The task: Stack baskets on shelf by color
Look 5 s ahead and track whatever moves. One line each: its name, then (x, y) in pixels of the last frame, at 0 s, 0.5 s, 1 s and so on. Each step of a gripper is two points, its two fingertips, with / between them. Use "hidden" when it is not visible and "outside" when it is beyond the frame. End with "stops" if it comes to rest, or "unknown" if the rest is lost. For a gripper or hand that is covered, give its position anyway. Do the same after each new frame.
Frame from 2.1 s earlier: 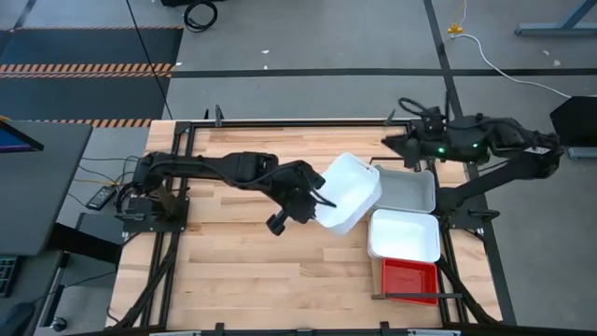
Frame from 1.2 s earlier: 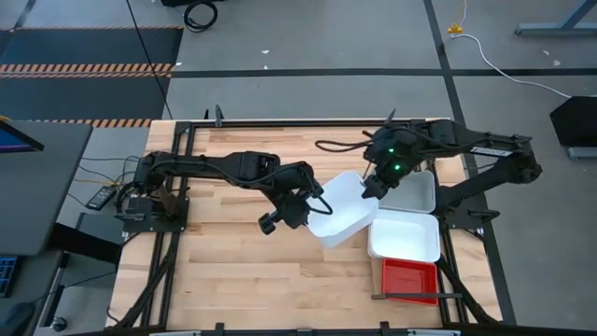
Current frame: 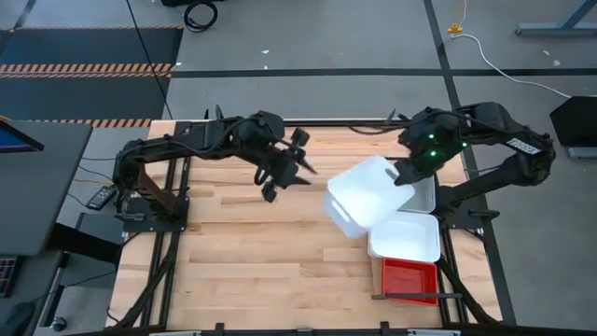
white plastic basket: (368, 197) (368, 198) (372, 206) (388, 217) (401, 222) (404, 224) (413, 233) (408, 232) stops
gray plastic basket: (402, 190) (402, 190) (402, 190) (402, 190) (402, 189) (401, 179) stops
robot's left gripper: (316, 176)/(310, 186) (324, 160)/(320, 173) (320, 144)/(318, 155) (315, 145)/(313, 154) (315, 149)/(314, 157) (316, 155)/(315, 164) (316, 160)/(316, 169) stops
robot's right gripper: (395, 185)/(395, 185) (397, 193)/(397, 193) (405, 202)/(405, 202) (422, 214)/(422, 214) (433, 219)/(433, 219) (432, 218)/(433, 218) (446, 231)/(447, 230) (439, 232)/(443, 231) (429, 236)/(433, 235) (431, 236)/(436, 235) (431, 231)/(443, 227)

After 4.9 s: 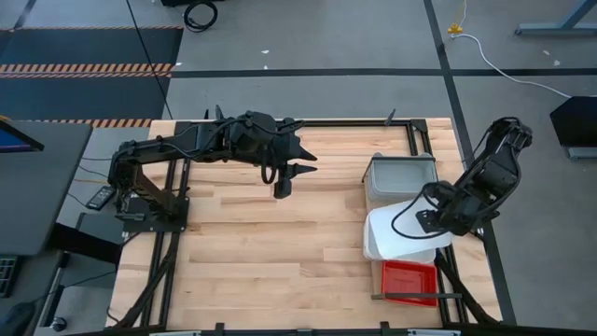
white plastic basket: (409, 230) (402, 233) (395, 233) (396, 234) (397, 235) (399, 237) (400, 245) (402, 253) (399, 252) (396, 252) (389, 257)
white plastic basket: (400, 236) (400, 235) (394, 235) (395, 236) (396, 236) (398, 238) (399, 246) (400, 254) (398, 253) (396, 253) (388, 258)
red plastic basket: (409, 283) (409, 283) (409, 283) (409, 283) (409, 283) (410, 287) (411, 302) (412, 316) stops
robot's right gripper: (431, 231)/(442, 228) (422, 234)/(436, 231) (420, 235)/(434, 233) (428, 231)/(443, 228) (427, 229)/(437, 227) (428, 230)/(431, 229) (429, 231)/(433, 230) (422, 234)/(436, 230) (425, 231)/(425, 231) (415, 233)/(419, 232) (413, 241)/(416, 240)

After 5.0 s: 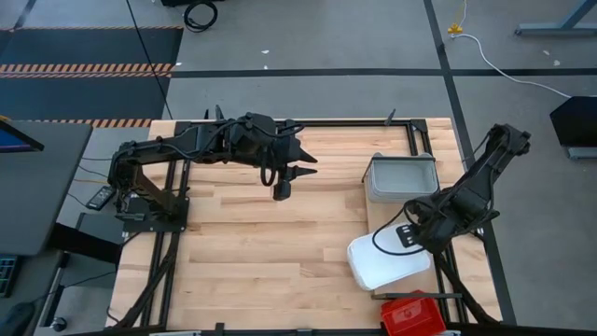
white plastic basket: (389, 257) (395, 252) (395, 253) (393, 250) (385, 238) (382, 235) (382, 235) (382, 235) (383, 235) (386, 235) (389, 235)
white plastic basket: (388, 258) (395, 252) (395, 254) (393, 251) (385, 239) (382, 236) (382, 236) (382, 236) (383, 236) (386, 236) (388, 236)
robot's left gripper: (317, 162)/(317, 171) (317, 162)/(317, 171) (317, 162)/(317, 171) (317, 165)/(317, 174) (315, 179)/(314, 188) (315, 178)/(314, 187) (302, 178)/(302, 186) (311, 233)/(313, 238) (334, 243)/(334, 249) (339, 244)/(338, 250) (351, 243)/(349, 249)
robot's right gripper: (413, 241)/(416, 240) (421, 224)/(428, 221) (399, 241)/(401, 233) (374, 246)/(374, 237) (385, 233)/(388, 225) (397, 234)/(400, 227) (366, 209)/(371, 203) (395, 207)/(402, 205) (419, 247)/(428, 245) (416, 259)/(425, 258) (414, 264)/(423, 263)

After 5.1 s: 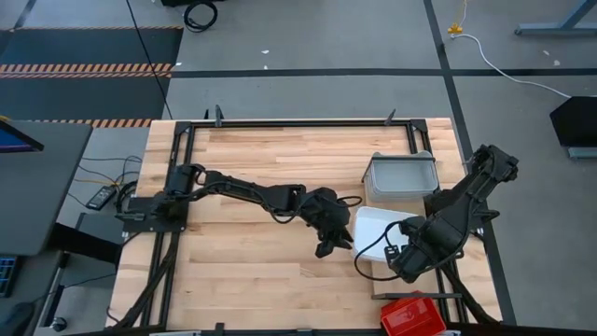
white plastic basket: (390, 235) (395, 232) (398, 231) (399, 229) (400, 227) (400, 223) stops
white plastic basket: (389, 236) (394, 233) (397, 231) (399, 230) (400, 228) (400, 224) stops
robot's left gripper: (352, 242)/(350, 249) (365, 220)/(365, 226) (363, 224)/(362, 228) (361, 226)/(359, 231) (357, 226)/(355, 231) (355, 229)/(352, 234) (353, 233)/(351, 239) (351, 254)/(350, 262) (340, 288)/(338, 297) (326, 303)/(326, 314) (359, 304)/(361, 319)
robot's right gripper: (415, 263)/(424, 261) (414, 263)/(423, 261) (407, 280)/(415, 278) (409, 272)/(417, 270) (406, 258)/(414, 257) (401, 256)/(409, 254) (417, 275)/(420, 268) (435, 299)/(438, 292) outside/(437, 333) outside/(440, 334) (419, 287)/(429, 278)

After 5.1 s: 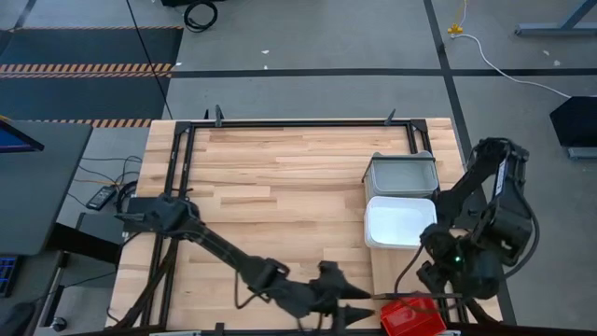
robot's left gripper: (369, 300)/(372, 316) (375, 302)/(377, 318) (363, 302)/(364, 317) (357, 317)/(357, 333) (353, 319)/(354, 334) (351, 317)/(352, 333) (352, 315)/(353, 331) (351, 316)/(352, 332) (350, 320)/(350, 334) stops
robot's right gripper: (422, 281)/(431, 272) (448, 301)/(454, 287) outside outside outside outside/(400, 334) outside/(395, 334) outside outside outside outside

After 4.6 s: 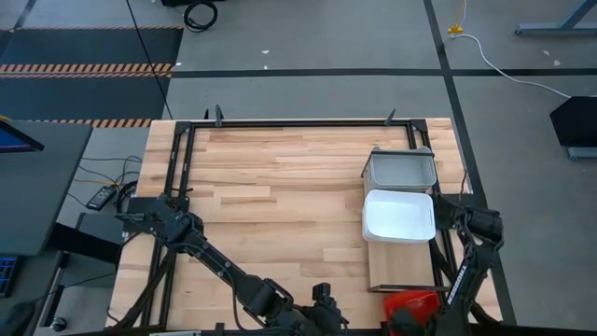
robot's left gripper: (348, 323)/outside (348, 323)/outside (348, 323)/outside (348, 323)/outside (346, 325)/outside (334, 328)/outside (328, 306)/(336, 318) (323, 327)/outside (294, 315)/(296, 330) (287, 280)/(289, 295) (288, 270)/(290, 285)
robot's right gripper: outside outside/(411, 334) (408, 333)/(414, 328) outside outside outside/(395, 330) outside (325, 326)/(329, 320) outside outside outside

